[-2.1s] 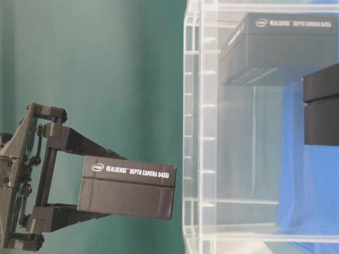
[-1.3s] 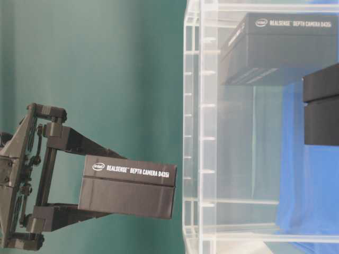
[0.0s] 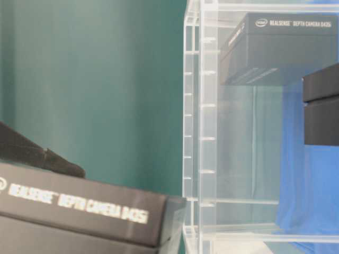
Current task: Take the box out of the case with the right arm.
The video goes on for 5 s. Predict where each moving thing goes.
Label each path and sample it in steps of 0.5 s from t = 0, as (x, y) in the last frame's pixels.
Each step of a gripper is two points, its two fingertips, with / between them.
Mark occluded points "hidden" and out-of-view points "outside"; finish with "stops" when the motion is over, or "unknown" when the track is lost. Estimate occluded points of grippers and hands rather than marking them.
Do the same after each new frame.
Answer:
black RealSense camera box: (85, 230) (82, 230) (212, 239) (305, 241) (316, 240) (322, 235) (325, 232) stops
robot's right gripper: outside/(74, 173) outside/(78, 171) outside/(170, 191) outside/(311, 209) outside outside outside outside/(307, 180) outside/(247, 170) (208, 168)/(205, 55) outside

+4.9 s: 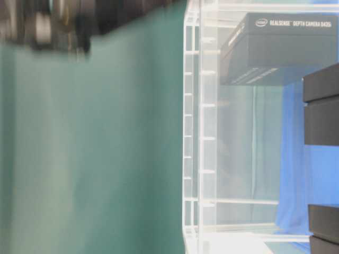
robot's right gripper: (200, 5)/outside outside outside outside outside outside outside (174, 52)/outside (175, 91)/(180, 33) stops

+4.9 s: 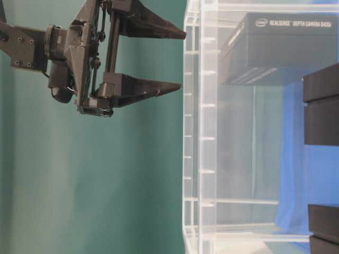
black RealSense camera box: (280, 49) (280, 49) (280, 49) (280, 49) (280, 49) (280, 53) (281, 50) (281, 49) (263, 49) (203, 48) (142, 44)
robot's right gripper: (175, 90)/(180, 33) (176, 90)/(181, 32) (176, 91)/(181, 32) (186, 85)/(189, 26) (215, 83)/(220, 23) (241, 91)/(245, 29) (245, 88)/(248, 32) (245, 79)/(247, 35) (233, 82)/(234, 38) (164, 76)/(165, 32) (112, 73)/(113, 29)

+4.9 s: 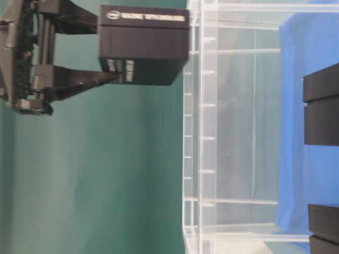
black RealSense camera box: (144, 44) (131, 40) (130, 39) (130, 39) (130, 39) (128, 37) (123, 28) (118, 14) (121, 8) (265, 6) (302, 4)
robot's right gripper: (115, 74)/(116, 30) (106, 72)/(106, 27) (106, 72)/(106, 27) (106, 72)/(106, 27) (105, 72)/(106, 27) (104, 72)/(105, 26) (93, 54)/outside (72, 4)/outside outside outside outside

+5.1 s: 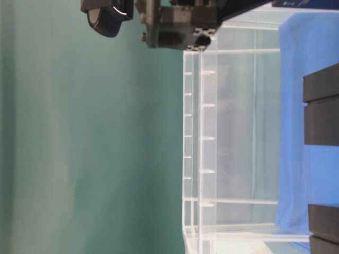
black RealSense camera box: (310, 3) (311, 5) (325, 4) (325, 6) stops

